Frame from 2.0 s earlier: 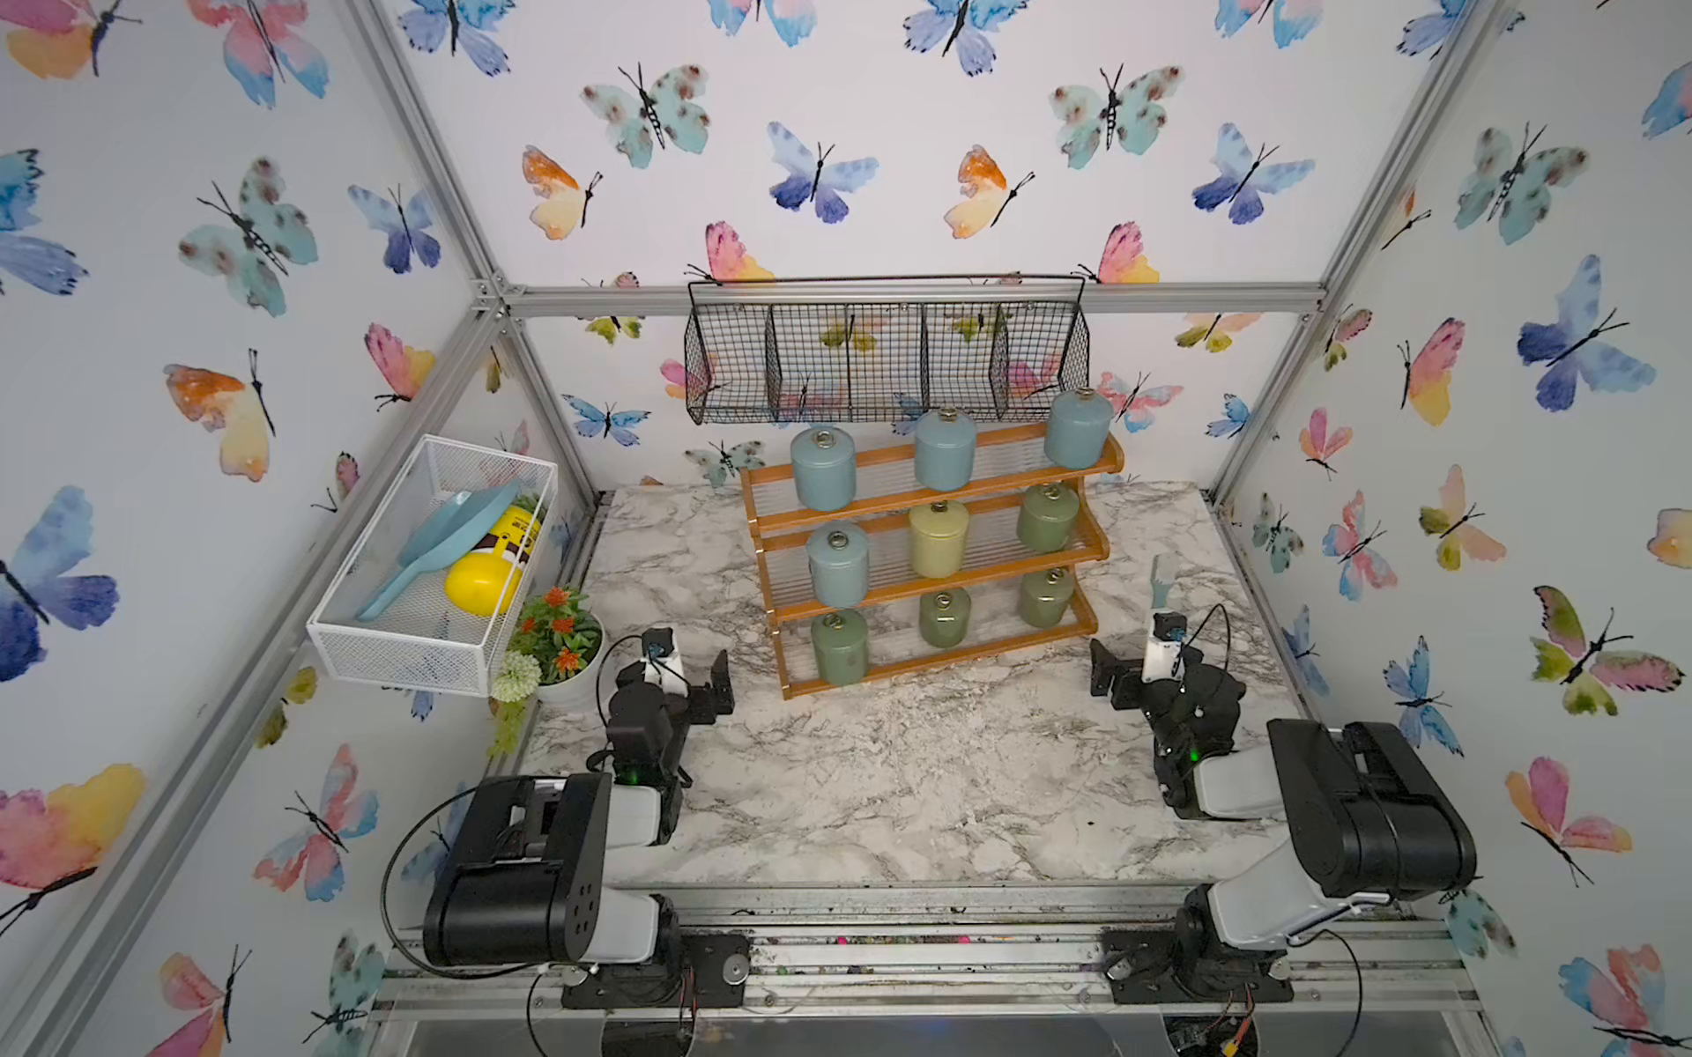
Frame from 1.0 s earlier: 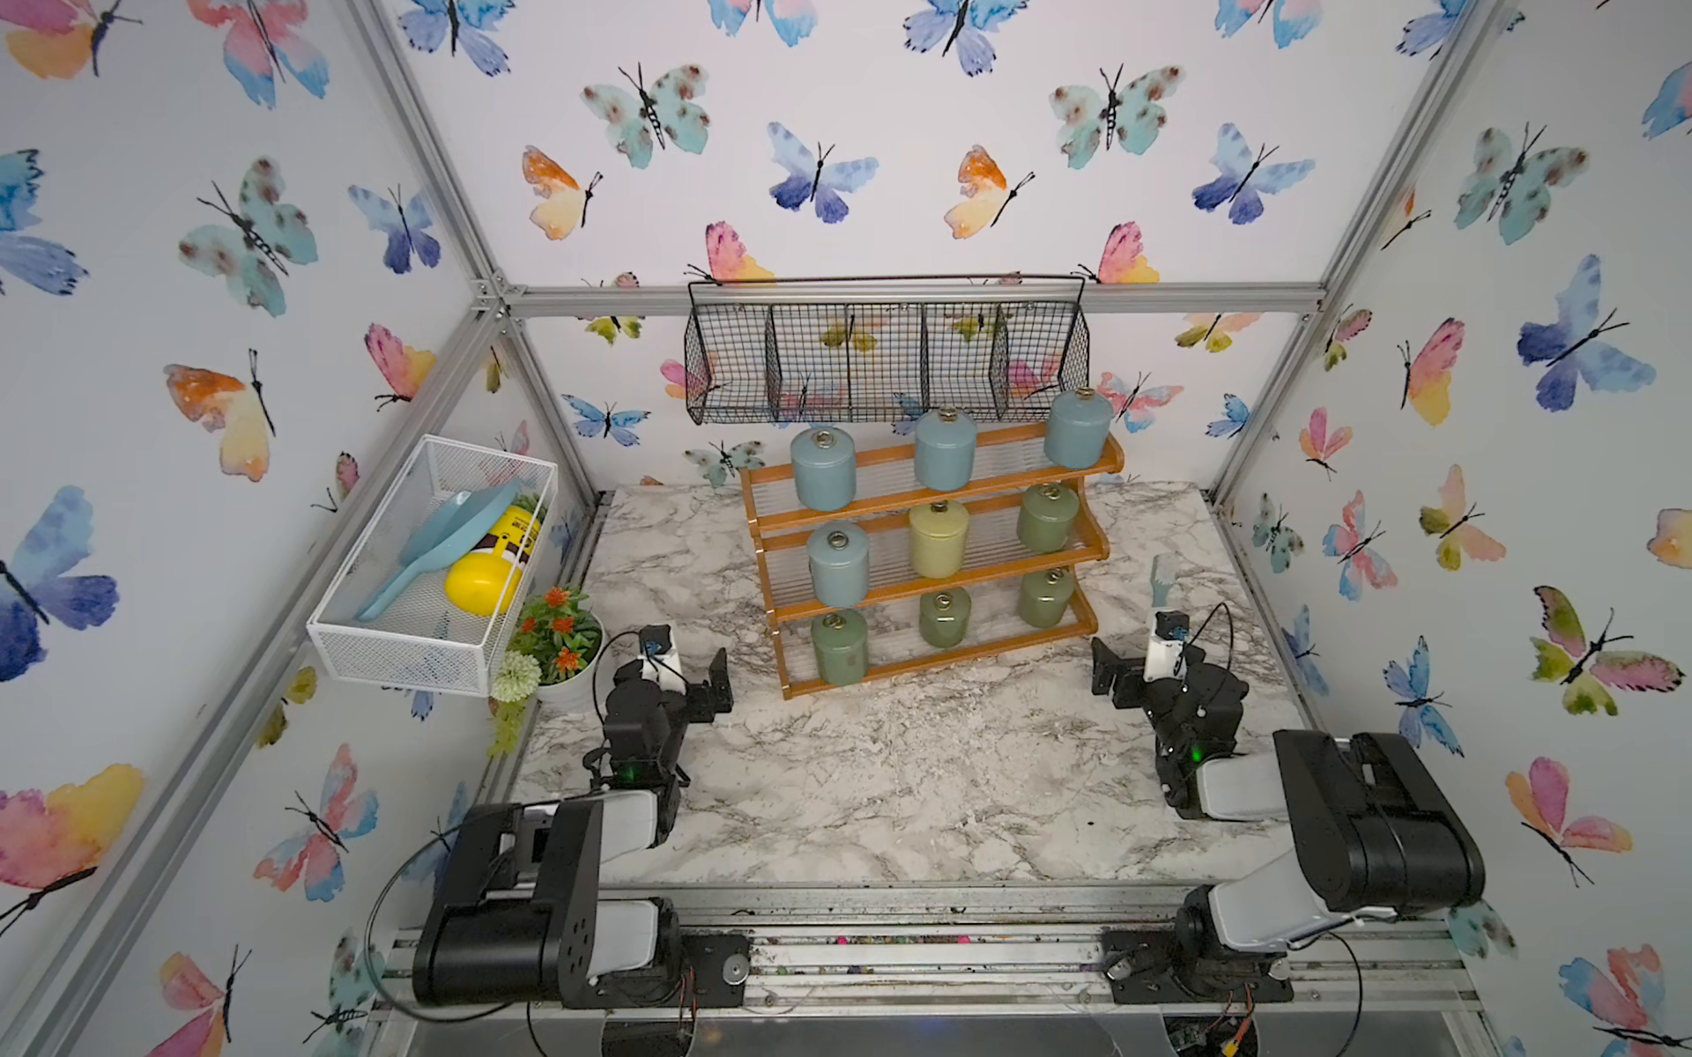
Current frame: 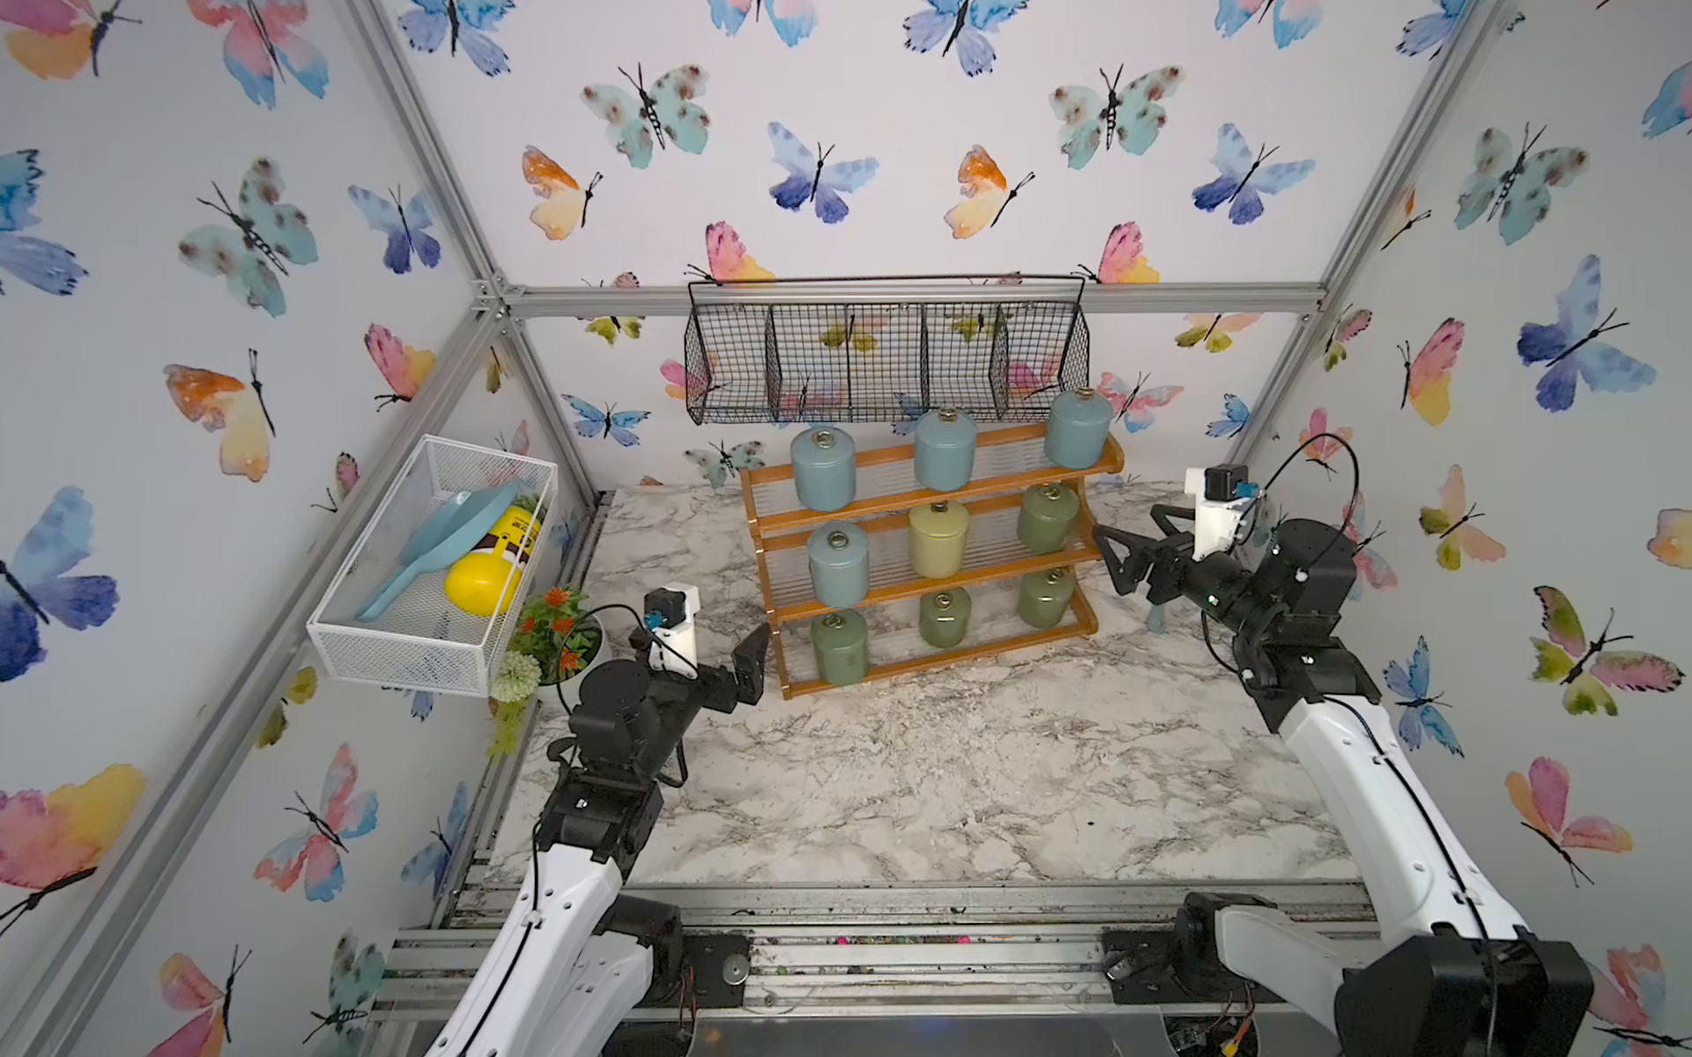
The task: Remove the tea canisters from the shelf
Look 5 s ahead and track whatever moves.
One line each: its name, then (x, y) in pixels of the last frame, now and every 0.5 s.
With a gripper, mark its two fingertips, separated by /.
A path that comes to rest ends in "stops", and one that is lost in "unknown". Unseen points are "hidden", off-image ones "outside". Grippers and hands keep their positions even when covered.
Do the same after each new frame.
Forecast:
blue tea canister: (944, 449) (944, 449) (944, 449) (944, 449) (943, 449) (941, 447) (941, 447) (946, 472) (958, 536) (945, 669) (927, 766)
robot's left gripper: (696, 611)/(767, 626) (729, 618)/(799, 641) (731, 620)/(802, 643) (732, 625)/(802, 648) (733, 625)/(803, 648) (734, 625)/(804, 648) (735, 627)/(804, 649) (735, 627)/(805, 649) (743, 629)/(810, 652) stops
robot's right gripper: (1097, 532)/(1154, 512) (1001, 503)/(1048, 469) (951, 473)/(1001, 444) (930, 455)/(980, 428) (911, 448)/(960, 420) (906, 447)/(955, 421) (906, 444)/(946, 421) (912, 459)/(951, 433) (928, 530)/(960, 495) (913, 686)/(933, 644) (895, 790)/(909, 744)

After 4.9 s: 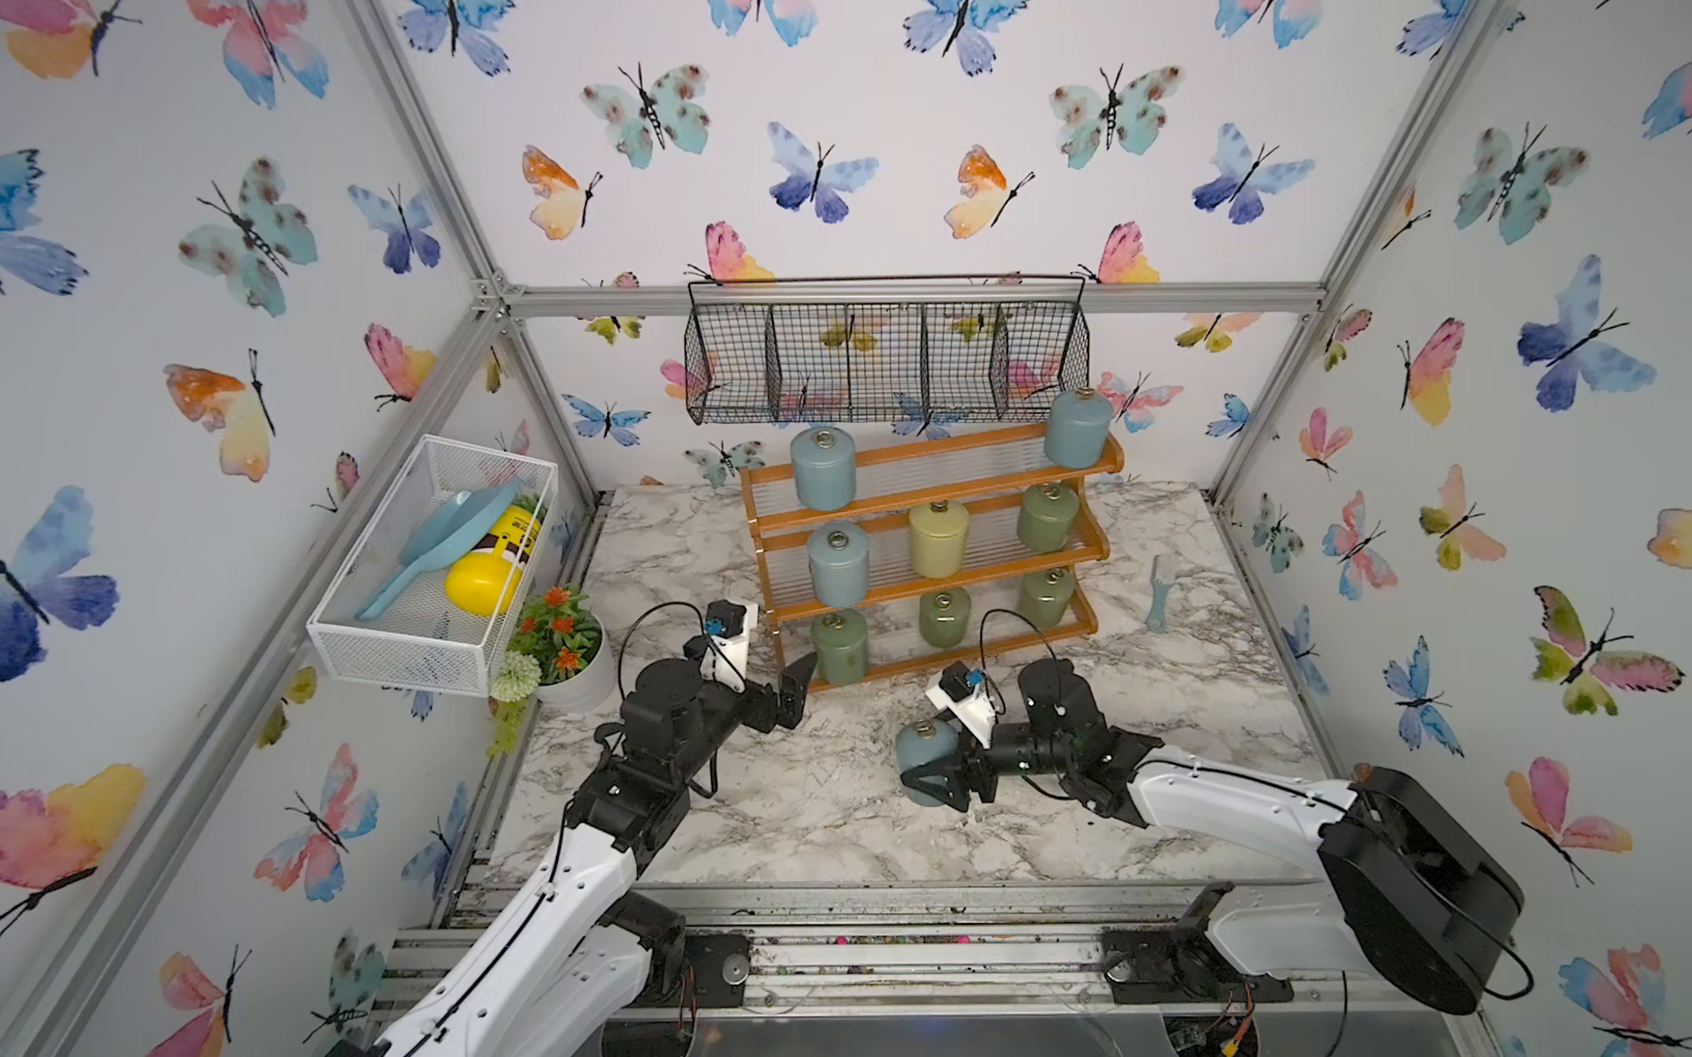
blue tea canister: (931, 761) (917, 780) (915, 790) stops
robot's left gripper: (750, 633)/(816, 657) (751, 634)/(816, 657) (750, 634)/(816, 657) (750, 636)/(816, 659) (750, 638)/(816, 660) (741, 633)/(809, 656) (730, 529)/(808, 559) (722, 444)/(790, 474) (744, 424)/(783, 463) (757, 437)/(789, 469) (786, 429)/(815, 462)
robot's right gripper: (901, 776)/(916, 731) (886, 801)/(901, 756) (884, 809)/(902, 764) (882, 812)/(903, 760) (883, 816)/(905, 760) (884, 812)/(907, 755) (874, 778)/(899, 719) (876, 753)/(908, 694) stops

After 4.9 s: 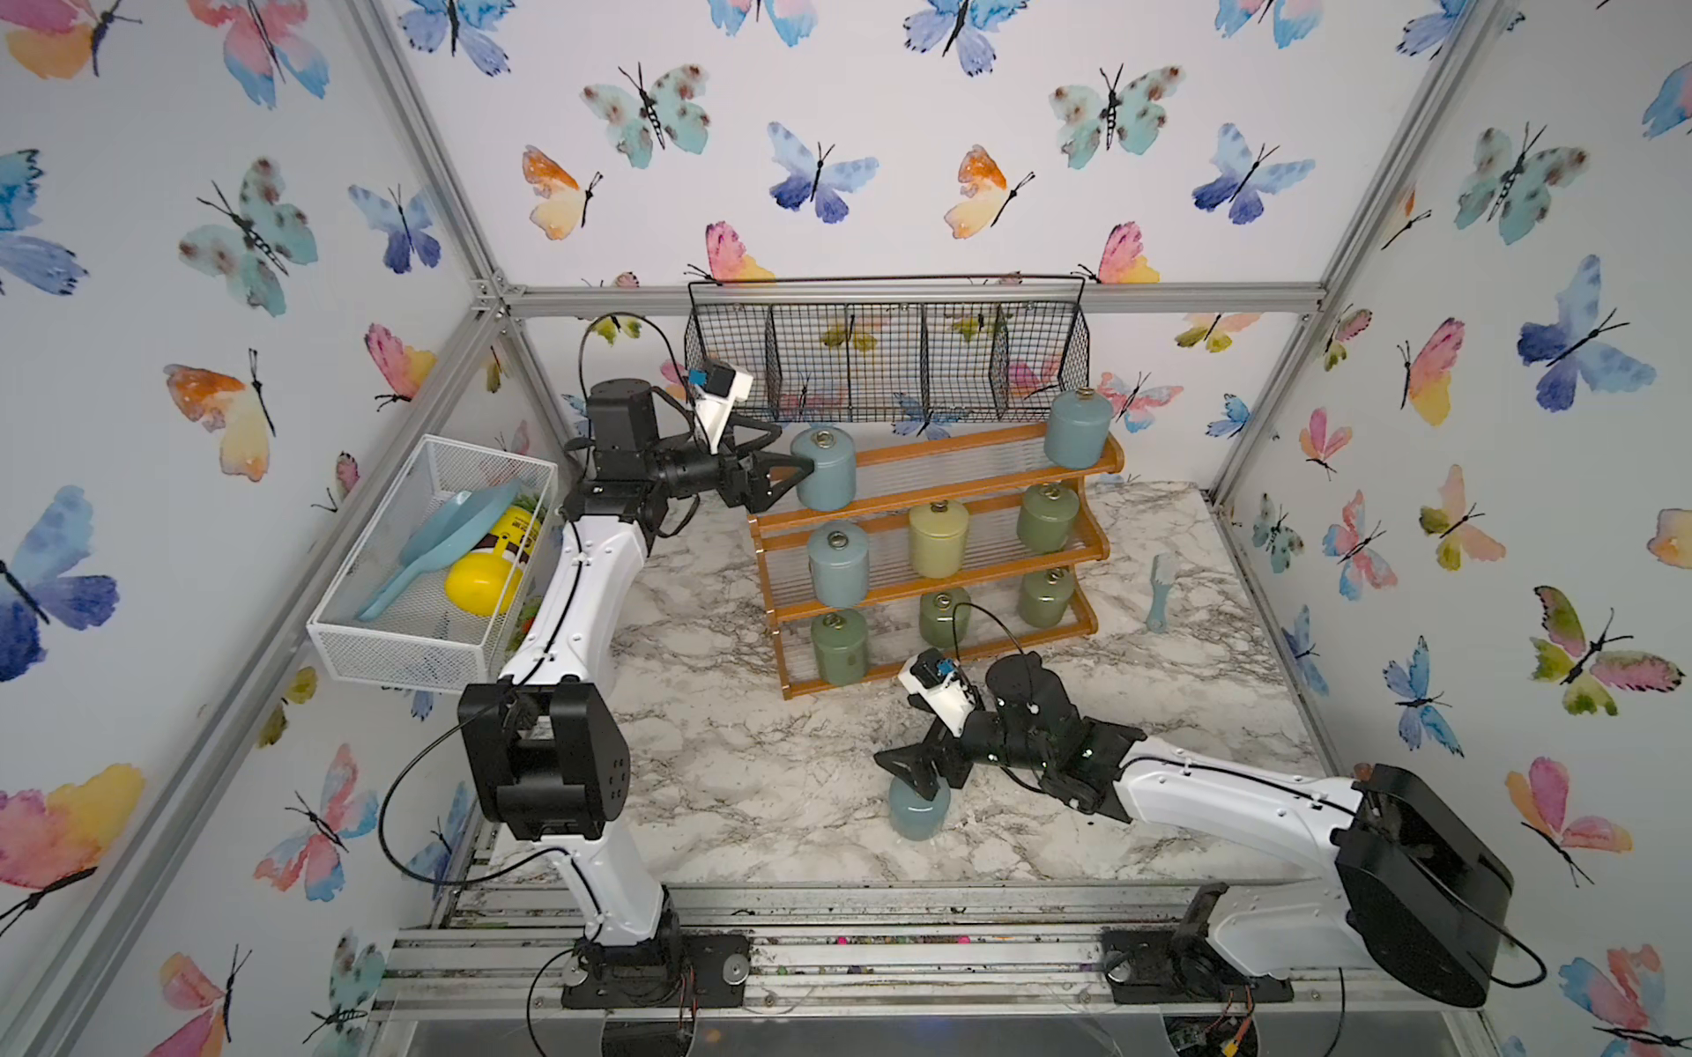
blue tea canister: (822, 468) (827, 468) (829, 469) (834, 480) (843, 535) (841, 646) (840, 741) (837, 776) (836, 790) stops
robot's left gripper: (777, 430)/(808, 462) (816, 425)/(843, 460) (835, 432)/(862, 465) (836, 439)/(862, 471) (851, 483)/(876, 525) (854, 615)/(879, 657) (847, 704)/(876, 743) (842, 750)/(875, 787) (844, 748)/(879, 789) stops
robot's right gripper: (873, 757)/(905, 701) (873, 756)/(904, 698) (873, 755)/(905, 697) (875, 751)/(907, 692) (894, 698)/(933, 644) (951, 646)/(1001, 603) (970, 636)/(1023, 596) stops

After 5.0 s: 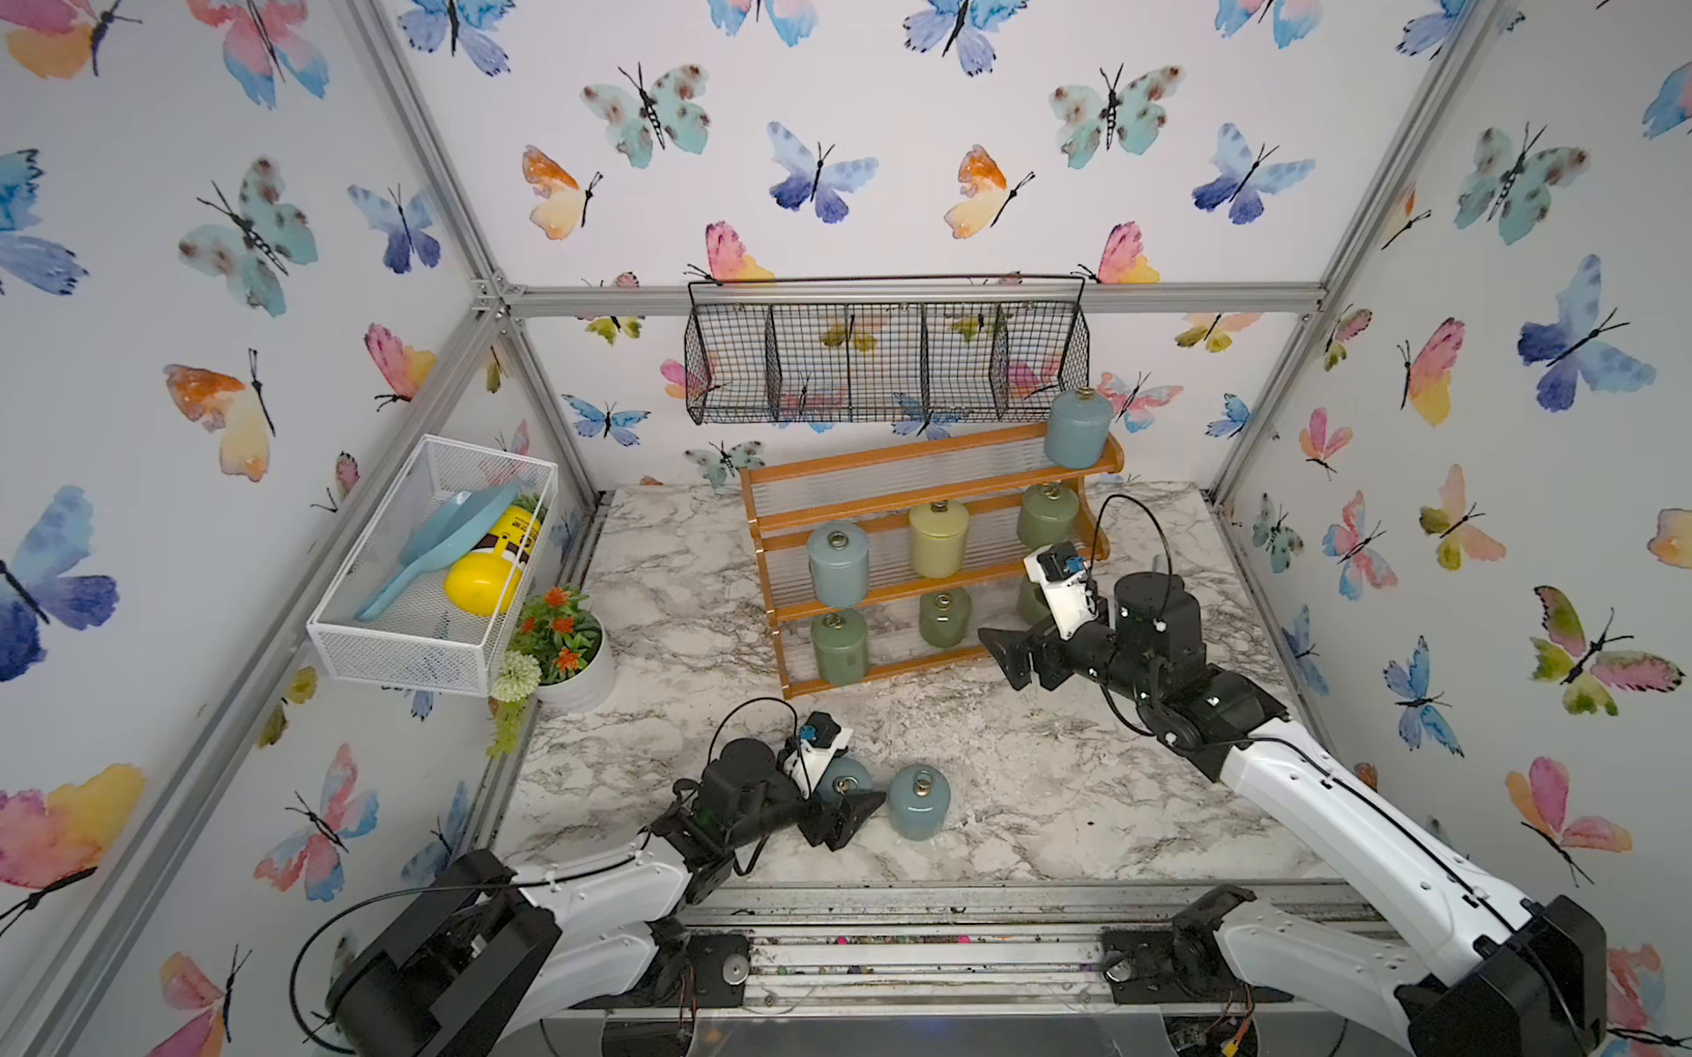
blue tea canister: (1079, 428) (1079, 428) (1079, 428) (1079, 428) (1079, 428) (1079, 428) (1077, 426) (1076, 425) (1077, 427) (1079, 441) (1072, 485)
robot's left gripper: (849, 753)/(885, 798) (849, 761)/(885, 805) (842, 757)/(884, 804) (846, 689)/(897, 739) (839, 659)/(893, 705) (840, 662)/(893, 708) (841, 669)/(893, 716) stops
robot's right gripper: (981, 633)/(1036, 594) (981, 634)/(1036, 595) (984, 632)/(1039, 593) (1027, 543)/(1089, 514) (1065, 440)/(1129, 417) (1053, 410)/(1114, 386) (1049, 408)/(1110, 384) (1041, 409)/(1099, 386) (1044, 404)/(1093, 384) (1044, 420)/(1089, 401) (1043, 454)/(1086, 434)

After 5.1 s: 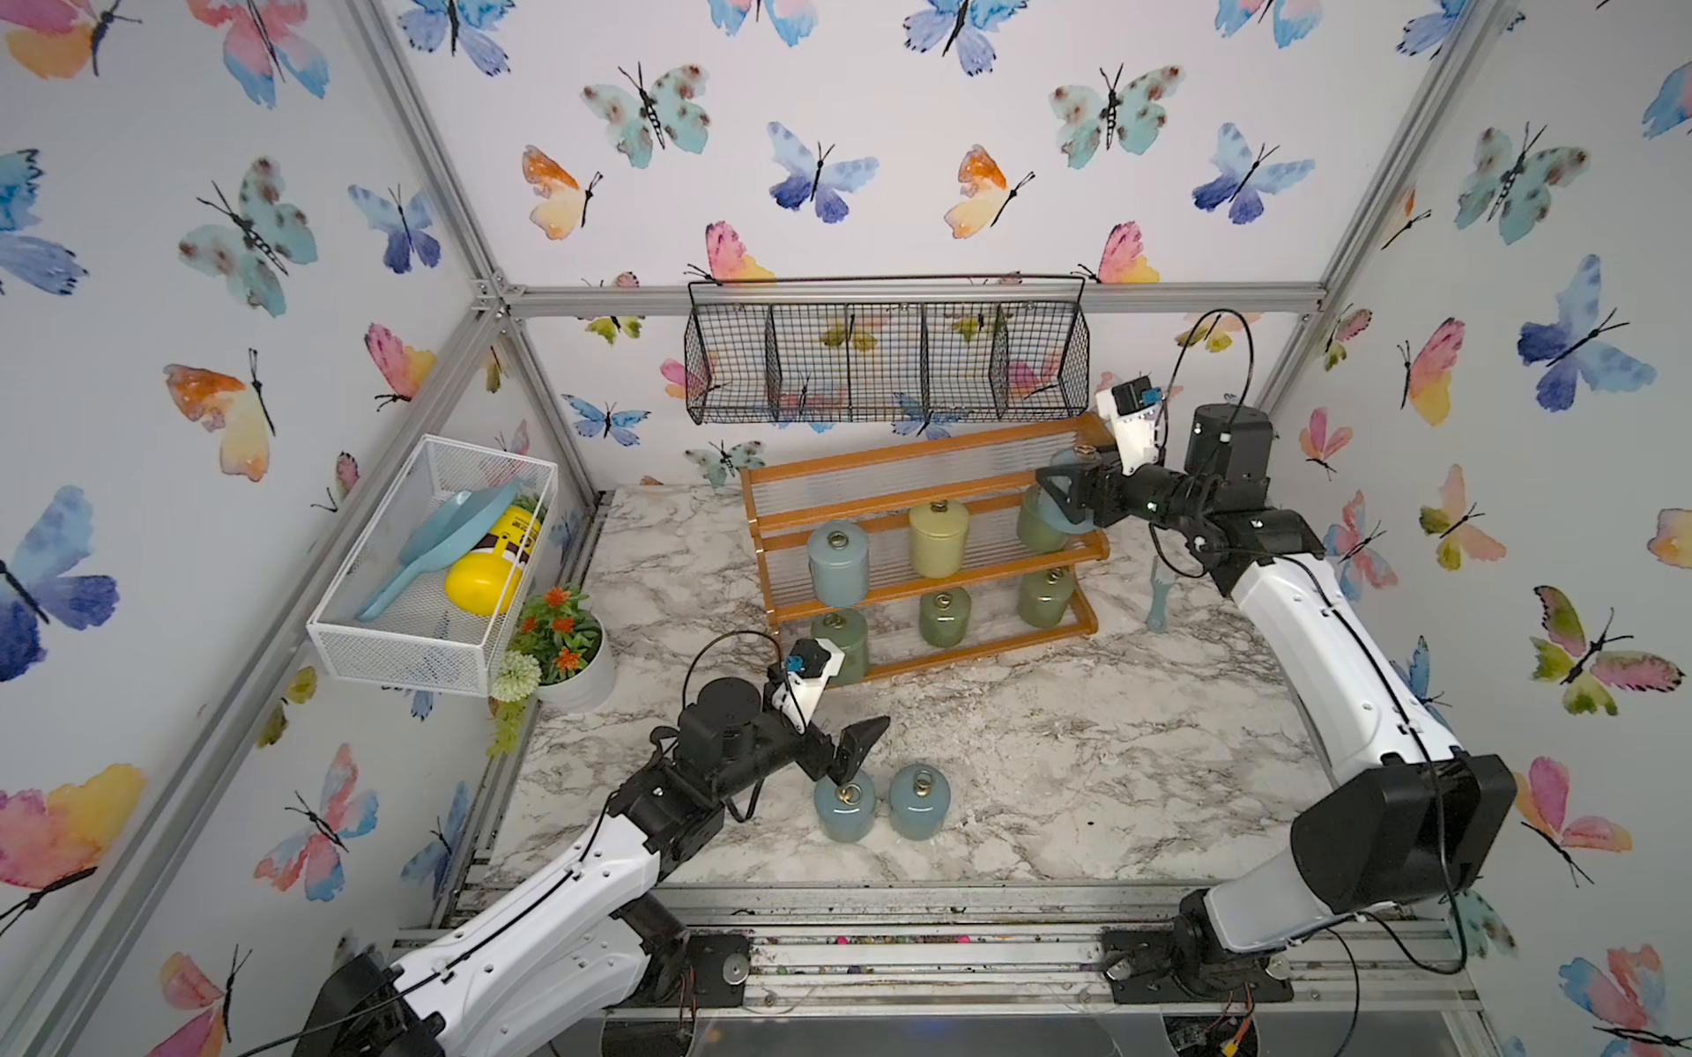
blue tea canister: (1071, 494) (1035, 615) (1003, 722) (988, 766) (988, 778) (991, 780) (994, 784) stops
robot's right gripper: (1037, 472)/(1080, 451) (1001, 605)/(1038, 580) (964, 714)/(997, 685) (948, 760)/(982, 731) (953, 765)/(990, 738) (953, 766)/(991, 740) (953, 769)/(993, 742) (952, 774)/(993, 746) (954, 781)/(995, 753) (953, 780)/(996, 752) (944, 756)/(989, 726)

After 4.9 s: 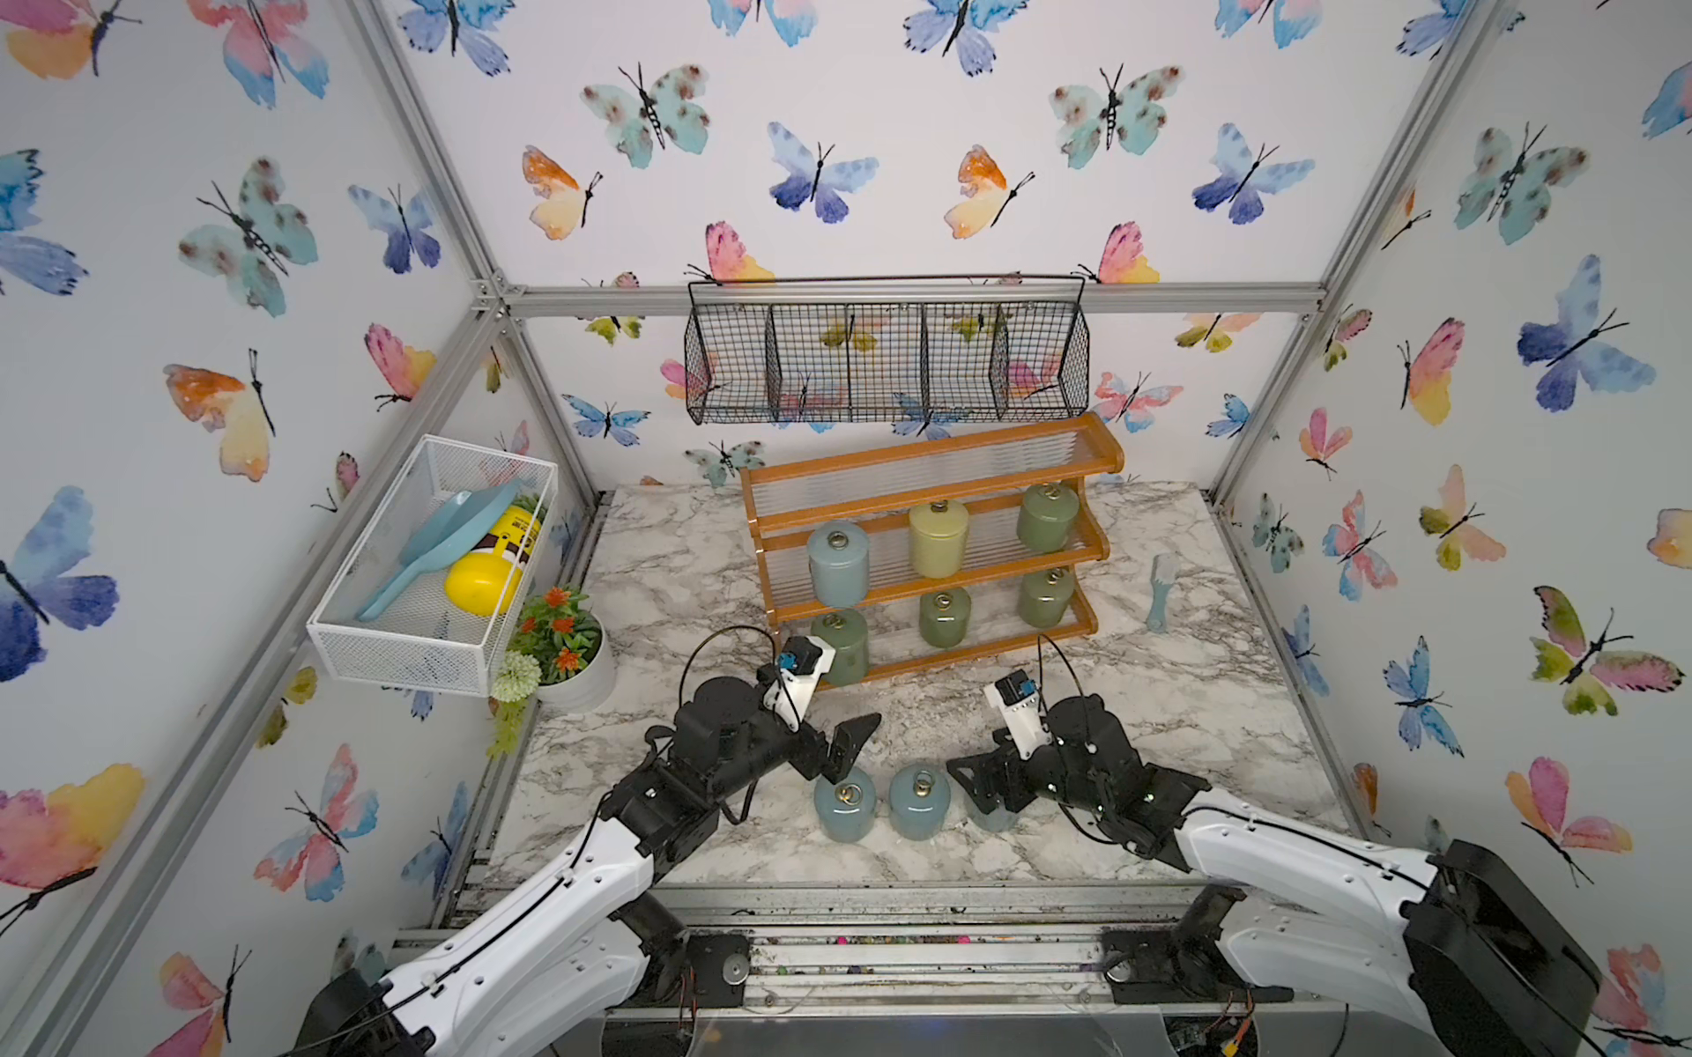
blue tea canister: (838, 563) (838, 563) (838, 563) (838, 563) (839, 562) (841, 561) (844, 560) (838, 575) (826, 601) (798, 650) (778, 702)
robot's left gripper: (824, 673)/(878, 718) (816, 669)/(873, 711) (806, 620)/(871, 651) (810, 574)/(879, 596) (808, 558)/(878, 575) (803, 545)/(872, 559) (807, 533)/(870, 546) (809, 539)/(866, 553) (798, 572)/(855, 590) (773, 621)/(831, 639) (744, 676)/(803, 689)
robot's right gripper: (946, 764)/(990, 735) (939, 710)/(990, 676) (934, 692)/(986, 657) (941, 685)/(995, 650) stops

